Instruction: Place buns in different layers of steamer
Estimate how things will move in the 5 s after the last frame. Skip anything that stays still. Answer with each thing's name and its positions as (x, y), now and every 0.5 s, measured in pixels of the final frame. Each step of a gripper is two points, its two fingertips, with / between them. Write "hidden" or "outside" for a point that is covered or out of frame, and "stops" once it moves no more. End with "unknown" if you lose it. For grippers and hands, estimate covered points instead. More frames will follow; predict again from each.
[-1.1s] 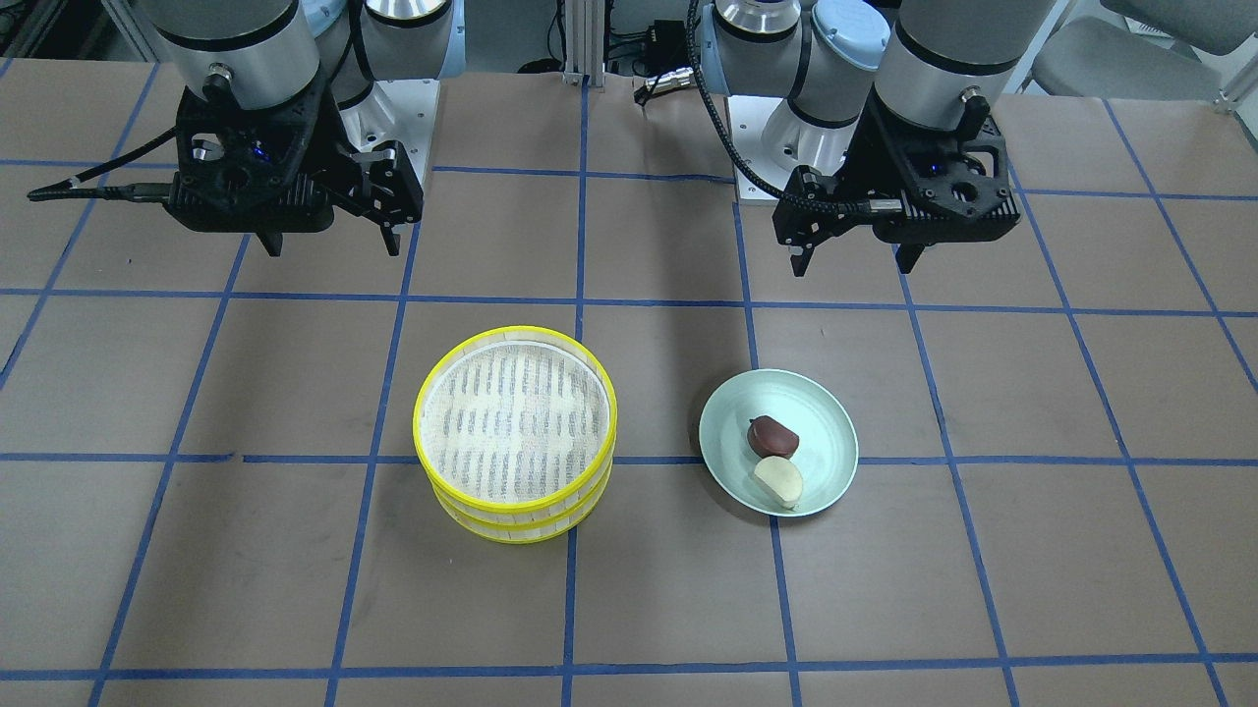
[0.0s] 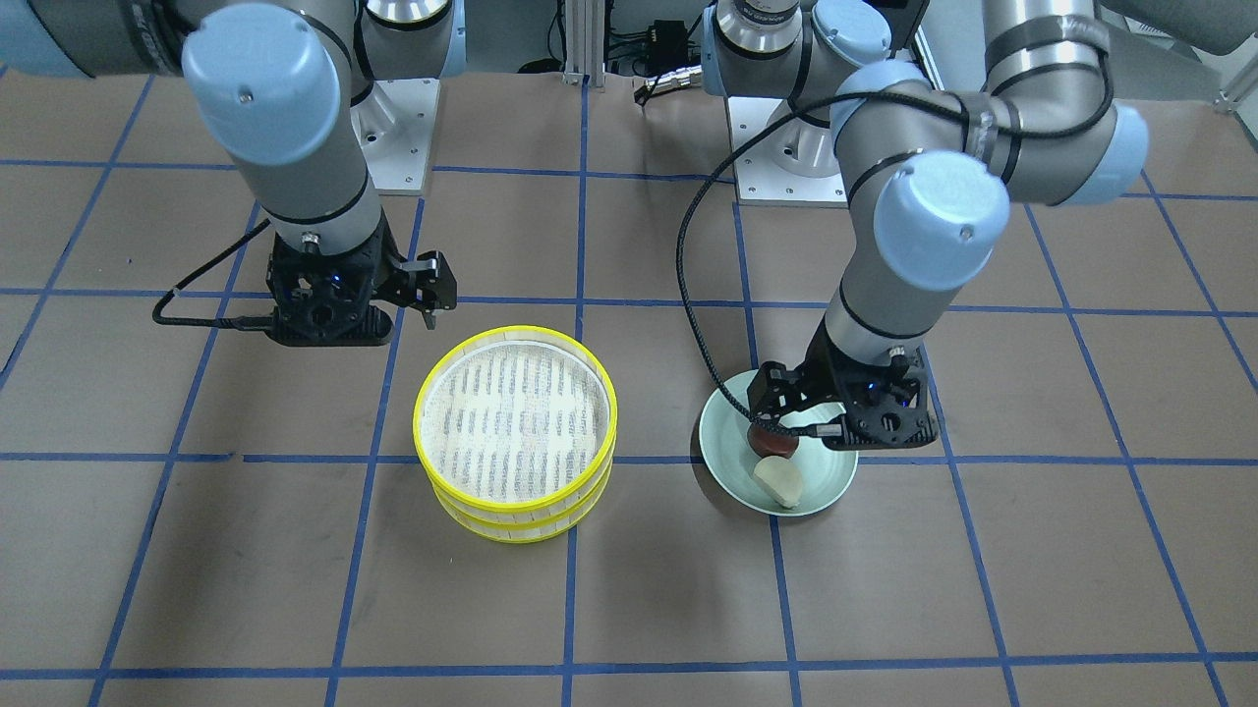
yellow-rimmed steamer layer: (515, 422) (515, 422) (478, 419) (414, 414) (351, 410) (311, 407) (278, 404) (245, 402) (234, 401) (253, 403) (340, 412)
white bun: (778, 481) (778, 481) (778, 483) (778, 486) (778, 488) hidden hidden hidden hidden hidden (521, 448)
robot's left gripper: (850, 419)/(769, 423) (815, 458)/(744, 461) (799, 474)/(731, 477) (785, 478)/(737, 480) (770, 482)/(758, 483) (740, 466)/(731, 466) (616, 438)/(607, 440) (540, 434)/(530, 437) (558, 424)/(499, 440) (697, 452)/(620, 461) (834, 449)/(763, 452)
robot's right gripper: (427, 321)/(338, 322) (445, 408)/(367, 410) (423, 422)/(397, 422) (389, 407)/(382, 407) (273, 403)/(266, 403) (153, 404)/(145, 404) (130, 403)/(122, 404) (131, 402)/(123, 403) (132, 402)/(124, 403) (136, 401)/(129, 402) (236, 412)/(228, 412)

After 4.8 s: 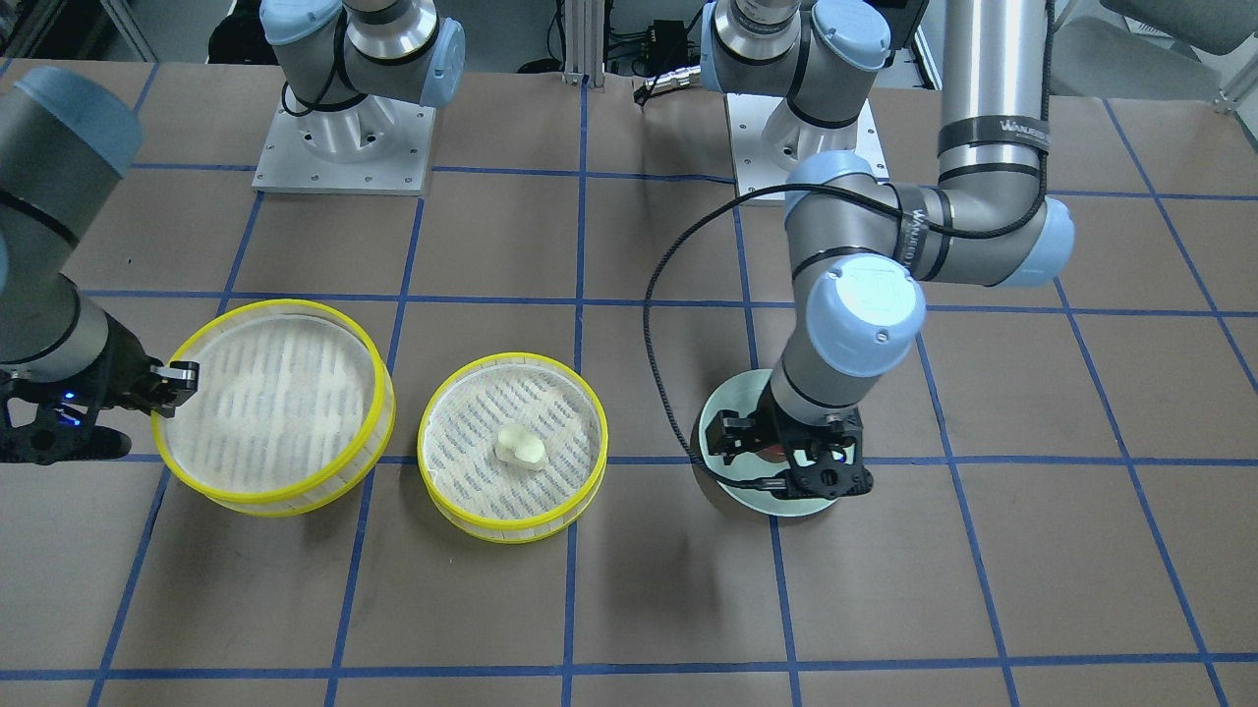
yellow-rimmed steamer layer: (273, 407) (435, 419) (503, 419) (515, 419) (511, 419) stops
brown bun: (773, 436) (774, 439) (774, 440) (760, 429) (741, 413) (722, 398) (664, 399) (583, 410) (518, 424) (479, 444) (456, 456)
robot's left gripper: (799, 454)/(725, 459) (826, 433)/(760, 435) (797, 427)/(733, 427) (775, 435)/(745, 435) (766, 443)/(759, 443) (746, 401)/(738, 401) (640, 367)/(633, 368) (566, 390)/(554, 391) (561, 386)/(513, 393) (656, 376)/(574, 378) (811, 350)/(722, 348)
robot's right gripper: (174, 407)/(166, 407) (329, 414)/(321, 414) (409, 414)/(402, 413) (419, 419)/(412, 419) (411, 415)/(404, 415) (410, 415)/(400, 414) (420, 395)/(347, 392) (385, 277)/(277, 271) (367, 242)/(256, 236) (365, 218)/(255, 210) (368, 220)/(259, 213)

